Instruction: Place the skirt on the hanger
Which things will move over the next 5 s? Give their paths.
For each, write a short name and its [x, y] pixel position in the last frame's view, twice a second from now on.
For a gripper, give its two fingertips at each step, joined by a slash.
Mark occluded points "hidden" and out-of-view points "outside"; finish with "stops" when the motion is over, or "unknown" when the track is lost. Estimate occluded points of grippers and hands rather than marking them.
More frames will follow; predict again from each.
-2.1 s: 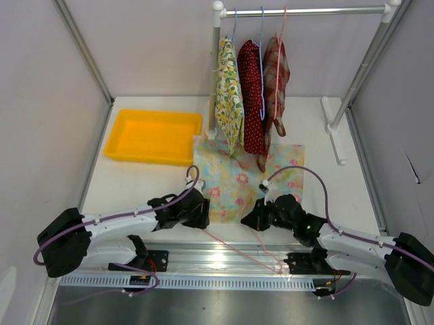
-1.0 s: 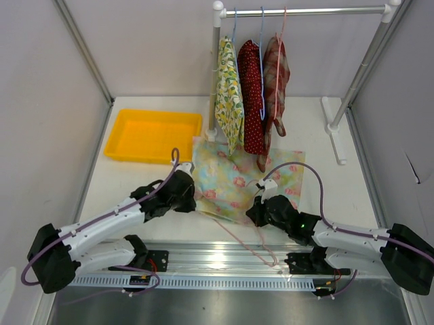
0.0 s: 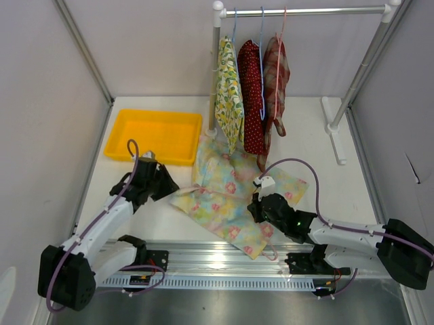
pastel floral skirt: [238, 194] [241, 196] [247, 198] [244, 208] [244, 209] [247, 206] [248, 206] [248, 206] [246, 205] [247, 210] [256, 211]
pink wire hanger: [237, 213] [237, 213] [239, 213] [251, 204] [255, 199] [256, 195] [256, 194] [256, 194] [256, 192] [254, 192] [257, 185]
left gripper: [172, 194]/[179, 188] [210, 223]/[215, 216] [221, 231]/[224, 228] [213, 233]/[216, 229] [212, 233]/[216, 230] [212, 234]/[216, 231] [221, 232]/[227, 227] [226, 240]/[230, 237] [222, 240]/[226, 236] [231, 211]/[237, 205] [218, 185]/[223, 179]
right gripper: [248, 207]/[250, 211] [247, 207]/[250, 211] [250, 204]/[252, 208] [255, 197]/[257, 201] [256, 196]/[258, 200] [253, 201]/[255, 205] [249, 203]/[251, 207] [249, 203]/[251, 207] [251, 201]/[253, 205] [255, 195]/[257, 197] [260, 181]/[263, 183]

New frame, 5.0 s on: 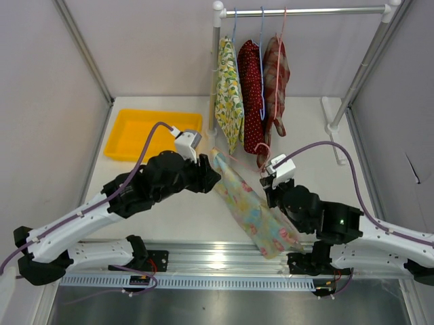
pastel floral skirt: [256, 211] [271, 207] [284, 220] [295, 225] [296, 221] [297, 205] [300, 169] [308, 127] [313, 99] [313, 92] [317, 96]
pink wire hanger: [258, 185] [282, 179] [292, 189] [301, 192] [304, 189] [309, 175] [318, 138] [329, 92] [335, 63] stops
lemon-print garment on hanger: [229, 93] [229, 93] [230, 92] [228, 89] [226, 84] [226, 81] [229, 82] [229, 84] [230, 88] [229, 90] [228, 93]
red polka-dot garment on hanger: [252, 97] [252, 97] [252, 97] [252, 96] [249, 89] [248, 85] [250, 87] [252, 92] [252, 96] stops
red plaid garment on hanger: [275, 93] [275, 93] [275, 93] [275, 93] [273, 87] [273, 84] [275, 86] [274, 92] stops
left gripper: [216, 182]/[221, 177] [218, 176]/[222, 170] [239, 170]/[245, 163] [280, 160]/[286, 155] [274, 146]/[279, 140] [267, 137]/[271, 130] [263, 138]/[267, 132] [264, 148]/[269, 143] [260, 161]/[265, 157] [241, 172]/[246, 168] [224, 178]/[230, 173]
right gripper: [260, 179]/[263, 181] [285, 173]/[288, 175] [290, 181]/[293, 183] [301, 182]/[303, 184] [301, 174]/[304, 175] [304, 156]/[308, 158] [316, 122]/[320, 124] [331, 82]/[335, 84] [337, 55]/[341, 57] [333, 52]/[337, 54] [325, 68]/[330, 53]

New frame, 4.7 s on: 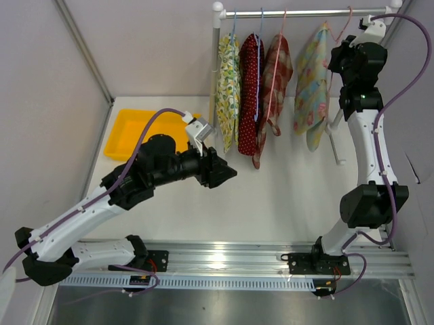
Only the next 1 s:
left gripper: [231, 177]/[237, 173] [215, 174]/[220, 169] [198, 174]/[203, 169]
right gripper: [332, 50]/[335, 52] [328, 86]/[333, 69] [299, 136]/[311, 137]

